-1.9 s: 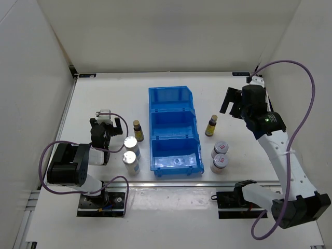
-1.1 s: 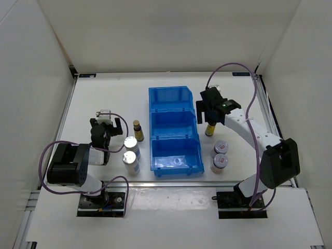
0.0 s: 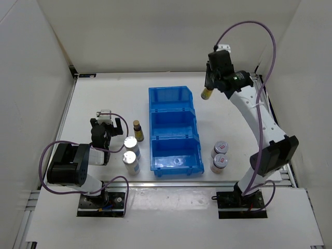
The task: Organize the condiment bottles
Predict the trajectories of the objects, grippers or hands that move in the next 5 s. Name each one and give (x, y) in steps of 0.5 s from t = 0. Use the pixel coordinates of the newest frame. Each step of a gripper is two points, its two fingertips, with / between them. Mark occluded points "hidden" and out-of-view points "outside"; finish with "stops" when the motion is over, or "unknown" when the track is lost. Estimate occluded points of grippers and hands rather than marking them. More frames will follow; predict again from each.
small yellow-label bottle: (208, 90) (183, 97) (180, 98) stops
small yellow-label bottle: (138, 131) (138, 131) (138, 131) (138, 131) (138, 131) (138, 131) (138, 131) (138, 130) (134, 124) (151, 83) (162, 90)
robot's left gripper: (104, 121)/(120, 121) (102, 121)/(118, 121) (104, 120)/(120, 121) (97, 113)/(113, 111) (99, 79)/(115, 78) (118, 108)/(132, 105) (130, 117)/(145, 119) (132, 123)/(144, 125) (130, 119)/(136, 120) (141, 68)/(147, 69) (160, 89)/(165, 90)
robot's right gripper: (209, 81)/(216, 81) (180, 88)/(185, 87) (174, 97)/(186, 94) (178, 79)/(197, 74) (189, 94)/(209, 89) (193, 106)/(212, 101) (193, 108)/(211, 103) (193, 109)/(212, 104) (194, 110)/(213, 105) (200, 112)/(220, 108) (205, 112)/(226, 109)

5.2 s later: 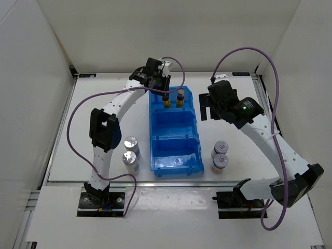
short white-lidded jar: (219, 149) (219, 149) (219, 149) (219, 148) (217, 143) (210, 114) (189, 122) (181, 128) (177, 129) stops
robot's left gripper: (163, 94)/(168, 95) (156, 93)/(170, 97) (129, 82)/(148, 85) (110, 99)/(130, 99) (103, 101)/(123, 100) (101, 100)/(120, 100) (109, 102)/(128, 103) (112, 104)/(131, 104) (115, 106)/(134, 106) (110, 106)/(130, 105) (117, 105)/(136, 107)
robot's right gripper: (205, 113)/(226, 110) (209, 120)/(230, 120) (213, 137)/(232, 141) (212, 146)/(227, 150) (214, 138)/(227, 141) (204, 108)/(218, 110) (185, 119)/(198, 119) (173, 129)/(185, 129) (177, 115)/(196, 117) (205, 137)/(225, 142) (213, 158)/(232, 164)

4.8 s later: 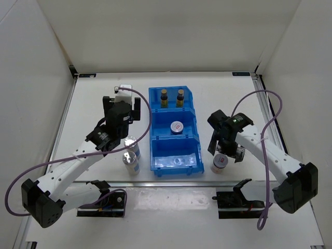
short white-lidded jar: (219, 163) (218, 158) (215, 128) (176, 119) (167, 119) (165, 124) stops
tall silver-lidded shaker: (132, 148) (132, 148) (132, 148) (132, 148) (132, 148) (132, 148) (132, 148) (132, 148) (132, 148) (133, 148) (147, 111)
robot's left gripper: (114, 105)/(134, 106) (118, 106)/(138, 108) (121, 106)/(140, 109) (111, 104)/(131, 105) (109, 104)/(129, 105) (109, 104)/(129, 105) (110, 106)/(130, 106) (122, 118)/(141, 120) (123, 135)/(141, 136) (126, 145)/(139, 145) (134, 102)/(148, 102)
robot's right gripper: (215, 155)/(235, 161) (212, 163)/(226, 167) (209, 131)/(223, 136) (169, 116)/(182, 117) (161, 118)/(173, 117) (159, 127)/(171, 126) (158, 126)/(175, 124) (174, 106)/(194, 106) (208, 135)/(229, 134) (217, 140)/(240, 140) (223, 140)/(245, 141)

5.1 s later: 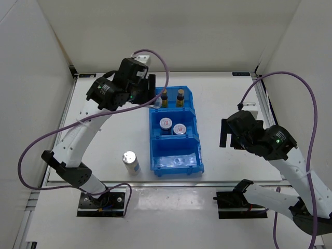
tall silver-lidded shaker: (150, 101) (183, 140) (188, 150) stops
robot's left gripper: (142, 98)/(156, 99) (175, 137)/(187, 145) (184, 144)/(194, 151) (159, 127)/(177, 136) (118, 153)/(137, 155) (123, 154)/(141, 153) (121, 156)/(139, 155) (121, 159)/(139, 158) (134, 143)/(147, 153) (133, 141)/(143, 154) (123, 152)/(131, 165)

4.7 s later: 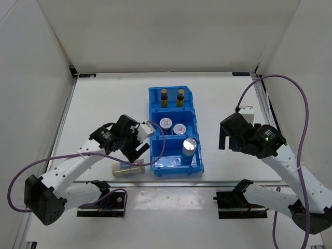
tall silver-lidded shaker: (128, 168) (128, 168) (129, 170) (129, 170) (129, 165) hidden hidden (163, 135) (165, 145) (163, 151) (162, 154)
robot's left gripper: (129, 144)/(138, 157) (124, 155)/(131, 169) (129, 161)/(134, 177) (134, 166)/(137, 178) (131, 158)/(135, 169) (128, 143)/(134, 154) (138, 121)/(146, 132) (159, 138)/(165, 147) (160, 142)/(166, 150) (158, 148)/(164, 156) (155, 139)/(166, 154)

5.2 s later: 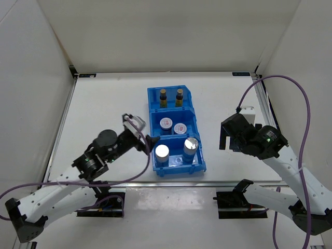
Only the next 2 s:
robot's left gripper: (145, 122)/(159, 136) (90, 130)/(111, 127) (92, 133)/(113, 130) (89, 134)/(110, 130) (89, 135)/(109, 131)

